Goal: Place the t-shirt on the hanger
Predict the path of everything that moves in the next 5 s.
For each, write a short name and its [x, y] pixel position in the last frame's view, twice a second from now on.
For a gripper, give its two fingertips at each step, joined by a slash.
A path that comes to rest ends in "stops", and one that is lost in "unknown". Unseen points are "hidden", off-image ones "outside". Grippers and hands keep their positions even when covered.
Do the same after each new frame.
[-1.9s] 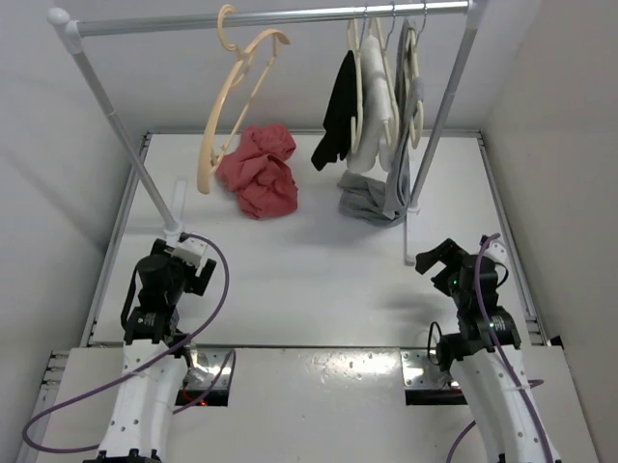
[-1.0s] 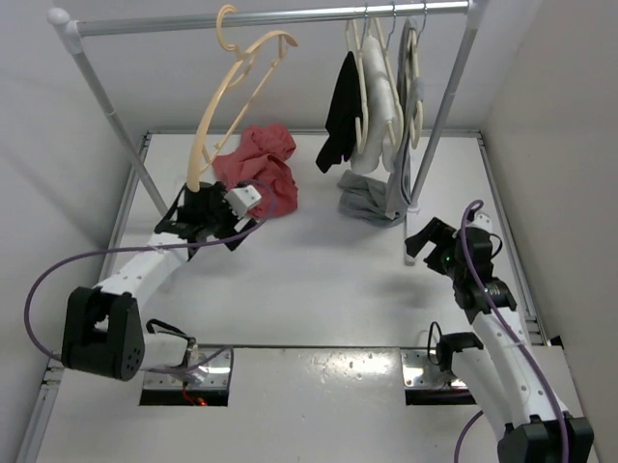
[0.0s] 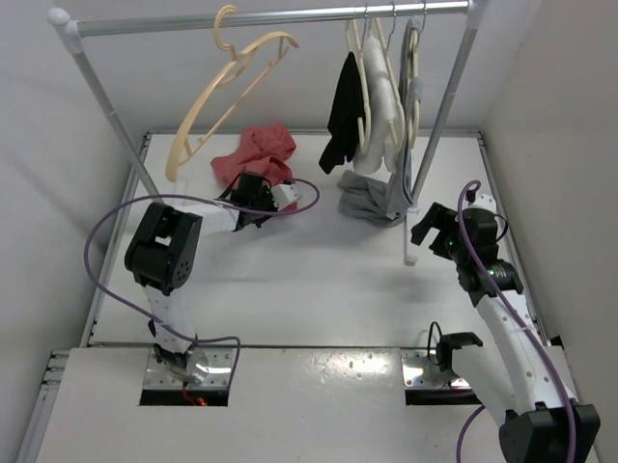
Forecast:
red t-shirt: [259, 171] [263, 217] [266, 225] [267, 226] [267, 227] [272, 228] [277, 236] [278, 243] stops
robot's left gripper: [267, 212]/[267, 212] [263, 248]/[263, 257] [262, 228]/[272, 262] [260, 234]/[260, 234] [252, 224]/[252, 224] [236, 213]/[236, 213] [241, 233]/[241, 233] [238, 277]/[238, 277] [236, 274]/[236, 274] stops
robot's right gripper: [415, 228]/[446, 240] [394, 243]/[423, 245] [360, 275]/[383, 271] [316, 263]/[340, 259] [302, 260]/[310, 259] [327, 261]/[327, 261] [344, 260]/[357, 256] [319, 254]/[344, 238] [251, 195]/[266, 172] [192, 121]/[212, 117] [188, 100]/[199, 102]

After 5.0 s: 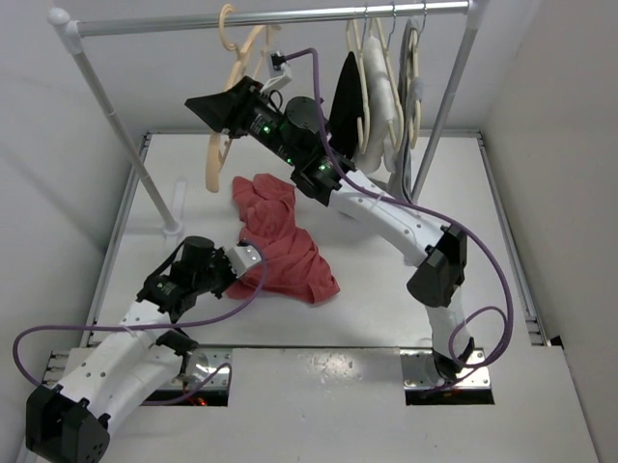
beige plastic hanger: [236, 96] [235, 84] [222, 81] [239, 146] [279, 209] [302, 251] [310, 267] [311, 269] [307, 272] [308, 274] [309, 269]
robot's left gripper: [235, 273]/[235, 273] [234, 273]/[234, 273] [234, 271]/[234, 271] [232, 269]/[234, 271] [220, 245]/[232, 275] [241, 211]/[252, 249] [271, 201]/[274, 240] [274, 215]/[273, 253] [274, 234]/[273, 240] [270, 243]/[270, 247] [268, 243]/[267, 247]
robot's right gripper: [189, 101]/[197, 102] [191, 114]/[192, 114] [186, 131]/[186, 131] [220, 193]/[220, 192] [279, 259]/[280, 259] [310, 300]/[310, 299] [318, 311]/[319, 311] [319, 311]/[320, 311] [325, 301]/[326, 300] [304, 275]/[323, 256] [294, 255]/[295, 254]

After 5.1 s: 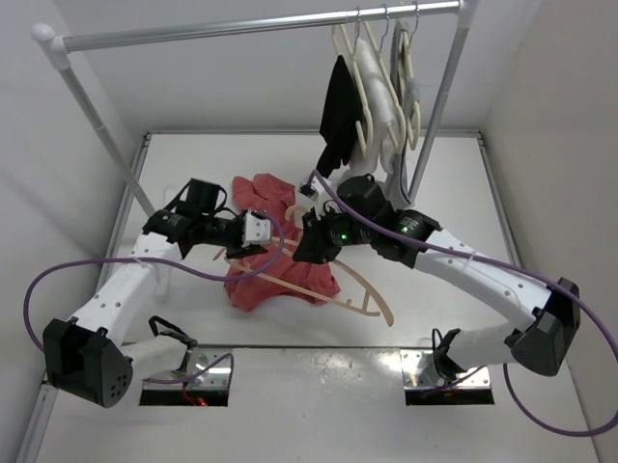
beige plastic hanger: [310, 267] [366, 284] [378, 281] [379, 283] [372, 285] [353, 286] [344, 283] [334, 278] [319, 276] stops
robot's left gripper: [268, 239]/[267, 251] [264, 245]/[264, 277] [272, 281]/[269, 305] [260, 295]/[260, 295] [264, 251]/[264, 251] [270, 241]/[270, 241] [264, 244]/[264, 244] [275, 239]/[275, 239] [300, 218]/[300, 218] [278, 204]/[283, 233] [264, 237]/[261, 273]
robot's right gripper: [294, 255]/[296, 254] [348, 265]/[349, 264] [367, 261]/[369, 260] [367, 260]/[369, 259] [353, 268]/[355, 266] [338, 271]/[339, 270] [328, 268]/[330, 266] [314, 264]/[315, 262] [298, 263]/[299, 262] stops

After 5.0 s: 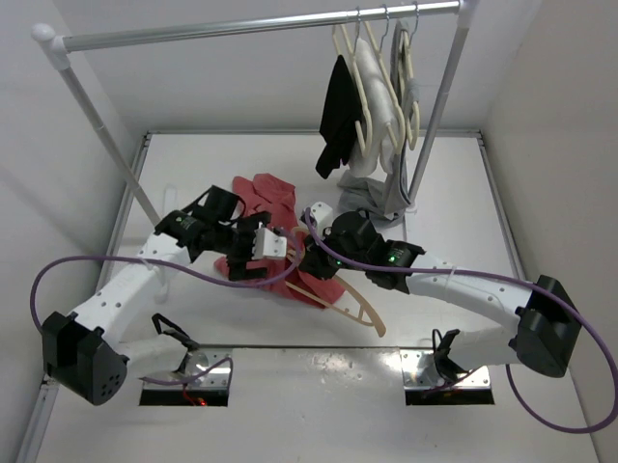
red t-shirt: [276, 247] [276, 247] [274, 249] [268, 252] [265, 254] [265, 254] [266, 254] [268, 255] [269, 253] [275, 254] [285, 257]
beige plastic hanger: [317, 279] [318, 281] [312, 271] [293, 262] [280, 257] [280, 255] [279, 257] [280, 263] [279, 255] [284, 257] [294, 264]
robot's left gripper: [264, 237]/[261, 273] [282, 254]/[277, 277] [275, 259]/[274, 263] [257, 262]/[258, 265] [255, 261]/[256, 264] [253, 260]/[254, 263] [247, 261]/[249, 264] [242, 264]/[243, 268] [237, 245]/[238, 249] [252, 242]/[253, 246] [269, 257]/[270, 260]
robot's right gripper: [300, 265]/[302, 264] [302, 265]/[304, 264] [296, 266]/[315, 249] [325, 242]/[330, 240] [310, 299]/[327, 291] [315, 297]/[325, 293] [352, 286]/[352, 286] [372, 267]/[372, 267] [375, 261]/[375, 261] [361, 253]/[361, 253] [331, 249]/[331, 249]

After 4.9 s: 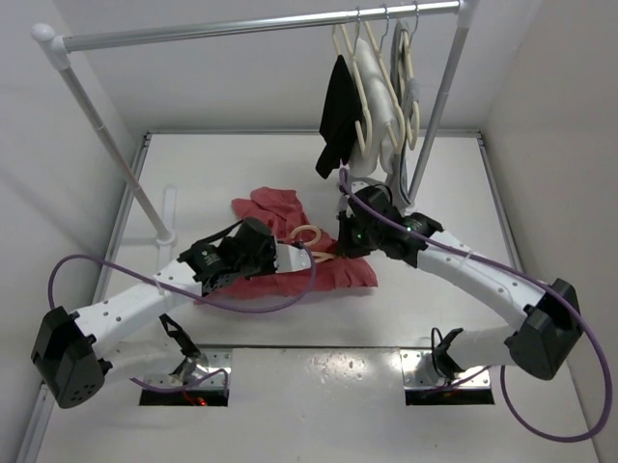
red t-shirt: [282, 256] [299, 263] [309, 267] [319, 272] [323, 280] [335, 281] [337, 283] [339, 282] [318, 271] [309, 269] [301, 270]
beige plastic hanger: [292, 264] [307, 260] [311, 262] [313, 269] [314, 266] [336, 257] [330, 258] [327, 258] [310, 246] [294, 244] [287, 247]
robot's left gripper: [266, 254]/[267, 258] [278, 253]/[279, 256] [283, 251]/[284, 255] [288, 256]/[289, 260] [286, 246]/[287, 251] [265, 208]/[273, 236] [293, 211]/[295, 247] [314, 254]/[313, 259] [295, 236]/[295, 242] [283, 235]/[282, 241] [274, 240]/[274, 245]
robot's right gripper: [336, 250]/[336, 250] [321, 264]/[337, 255] [341, 254]/[360, 237] [316, 255]/[331, 236] [314, 253]/[315, 253] [339, 243]/[340, 241] [326, 243]/[327, 242] [320, 248]/[322, 245] [350, 263]/[374, 239] [369, 253]/[369, 253] [354, 268]/[378, 252]

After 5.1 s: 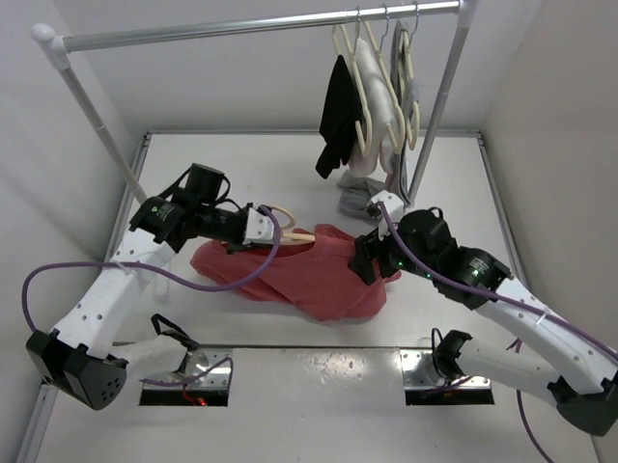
red t-shirt: [299, 270] [294, 271] [293, 270] [294, 270] [292, 268] [285, 261] [254, 230] [215, 182] [198, 160] [192, 137] [201, 121]
beige plastic hanger: [285, 248] [280, 248] [276, 247] [276, 249] [276, 241] [272, 223] [226, 193] [189, 128] [180, 107] [182, 86] [193, 71]
robot's left gripper: [274, 239]/[273, 245] [274, 240]/[273, 247] [266, 236]/[265, 243] [269, 239]/[268, 245] [271, 232]/[271, 240] [243, 180]/[265, 216] [129, 164]/[181, 174] [45, 191]/[104, 175] [60, 193]/[116, 180] [65, 197]/[121, 185] [71, 199]/[125, 188]
robot's right gripper: [350, 263]/[369, 248] [360, 269]/[366, 263] [356, 277]/[385, 260] [315, 256]/[336, 227] [313, 255]/[315, 251] [304, 241]/[307, 238] [244, 211]/[249, 208] [205, 152]/[211, 149] [195, 127]/[201, 125] [198, 113]/[204, 112] [202, 100]/[208, 99]

